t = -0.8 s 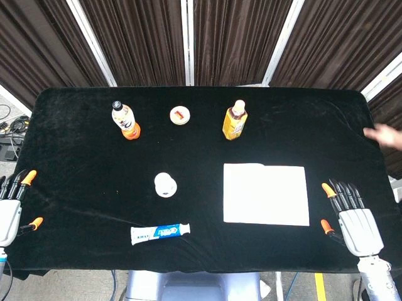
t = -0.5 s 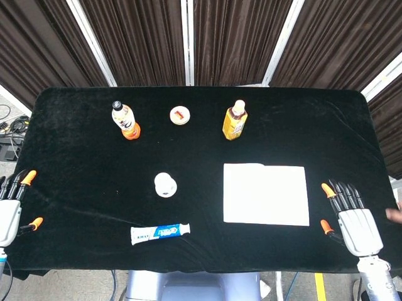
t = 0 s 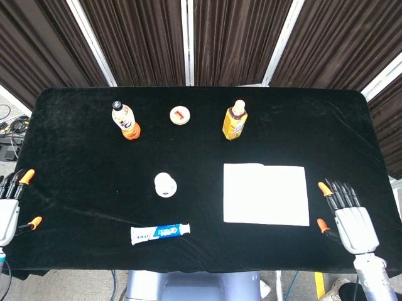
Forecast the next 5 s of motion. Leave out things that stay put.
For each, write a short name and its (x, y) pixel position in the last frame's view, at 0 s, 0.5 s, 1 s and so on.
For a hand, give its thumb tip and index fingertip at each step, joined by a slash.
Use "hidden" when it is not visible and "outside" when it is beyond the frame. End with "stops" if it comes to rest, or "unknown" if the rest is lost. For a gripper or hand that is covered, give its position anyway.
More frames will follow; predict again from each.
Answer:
notebook with pale yellow cover: (266, 194) (266, 194) (266, 194) (266, 194) (266, 194) (266, 194) (267, 193) (269, 188) (279, 185) (289, 183) (292, 185)
right robot hand: (318, 219)/(319, 182) (279, 215)/(277, 177) (251, 220)/(249, 183) (245, 223)/(242, 187) (240, 225)/(237, 190) (237, 225)/(235, 190) (237, 220)/(235, 187) (240, 212)/(240, 181) (260, 205)/(263, 175) (285, 201)/(293, 171) (300, 201)/(310, 170)

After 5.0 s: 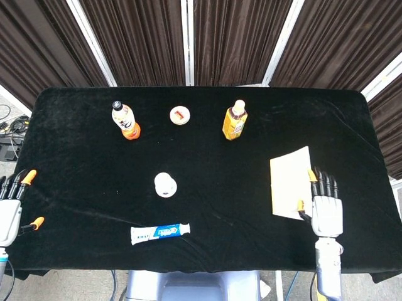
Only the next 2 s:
notebook with pale yellow cover: (292, 185) (296, 187) (299, 186) (301, 191) (301, 196)
right robot hand: (300, 201)/(310, 170) (305, 204)/(318, 171) (312, 197)/(329, 164) (315, 195)/(335, 161) (317, 205)/(328, 169)

